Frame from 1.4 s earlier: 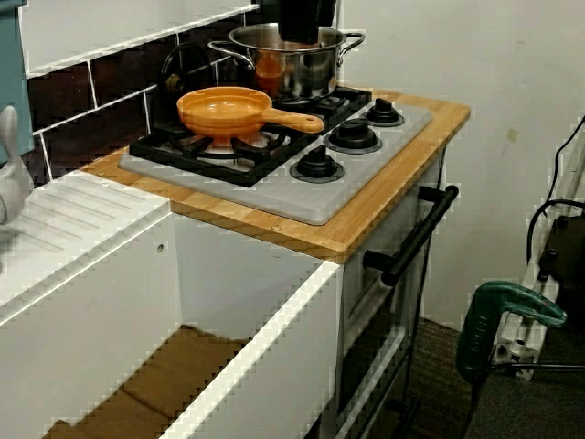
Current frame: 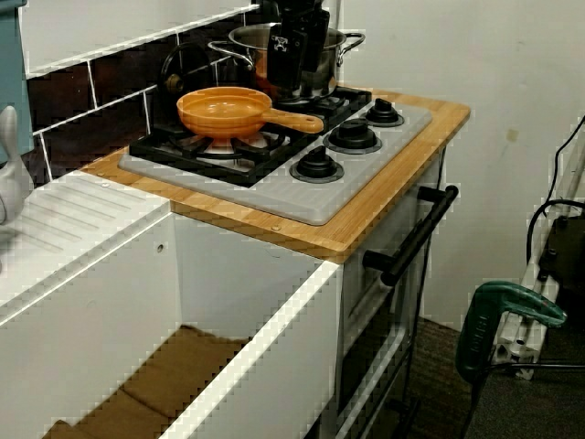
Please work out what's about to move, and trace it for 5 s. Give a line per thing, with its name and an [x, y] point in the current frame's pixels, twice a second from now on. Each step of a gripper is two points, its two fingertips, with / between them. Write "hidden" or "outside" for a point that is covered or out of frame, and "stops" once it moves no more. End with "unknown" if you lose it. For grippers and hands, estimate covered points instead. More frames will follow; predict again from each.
orange frying pan: [235, 113] [235, 113] [235, 113] [235, 113] [235, 114] [234, 114] [231, 107] [230, 92] [241, 55] [254, 21] [272, 3]
black robot gripper: [282, 86]/[304, 69] [288, 102]/[310, 84] [294, 117]/[315, 99] [295, 131]/[315, 112] [292, 139]/[310, 120] [287, 137]/[302, 123] [289, 127]/[300, 114] [294, 110]/[304, 98] [309, 73]/[318, 62] [323, 37]/[332, 28] [336, 10]/[344, 2]

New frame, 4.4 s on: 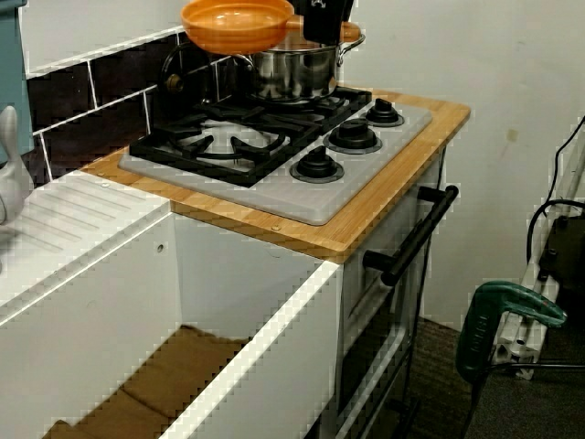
orange frying pan: [250, 25] [269, 6] hidden hidden hidden hidden hidden hidden hidden hidden hidden
black robot gripper: [321, 43]/[330, 33] [334, 16]/[341, 7] outside outside outside outside outside outside outside outside outside

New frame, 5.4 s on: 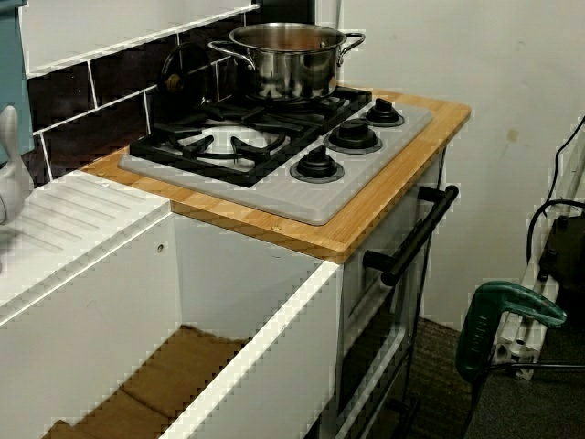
orange frying pan: hidden hidden hidden hidden hidden [280, 7] [269, 35] [259, 62] [249, 90] [245, 100] [241, 110]
black robot gripper: outside outside outside outside outside [312, 18]/[323, 11] [310, 49]/[322, 41] [308, 80]/[320, 70] [305, 111]/[319, 100] [301, 103]/[319, 93] [297, 96]/[318, 86]

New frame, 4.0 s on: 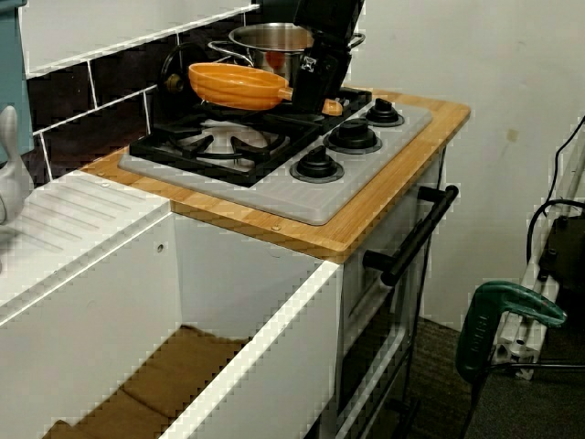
orange frying pan: [249, 90] [245, 100] [241, 110] [237, 120] stops
black robot gripper: [305, 111]/[319, 100] [301, 103]/[319, 93] [297, 96]/[318, 86] [293, 88]/[318, 79] [305, 55]/[331, 47] [316, 24]/[341, 15] [307, 23]/[330, 13] [298, 22]/[318, 11] [287, 22]/[308, 11] [279, 25]/[301, 14] [281, 38]/[302, 30]

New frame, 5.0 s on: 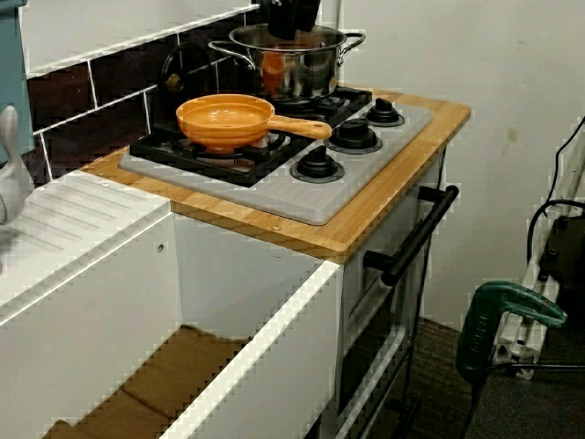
black robot gripper: [281, 38]/[302, 30] [281, 47]/[303, 38] [282, 56]/[304, 46] [283, 64]/[306, 53] [281, 68]/[303, 57] [278, 71]/[301, 60] [279, 77]/[301, 66] [283, 80]/[304, 70] [283, 80]/[302, 70] [282, 79]/[298, 70] [284, 70]/[298, 62]

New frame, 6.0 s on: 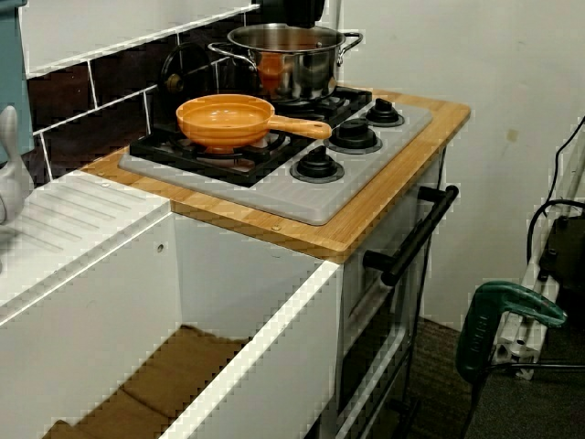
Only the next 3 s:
black robot gripper: [299, 27]/[310, 20] [303, 15]/[314, 9] [306, 7]/[318, 2] [307, 7]/[320, 1] [304, 14]/[317, 8] [292, 32]/[308, 24] [281, 50]/[300, 41]

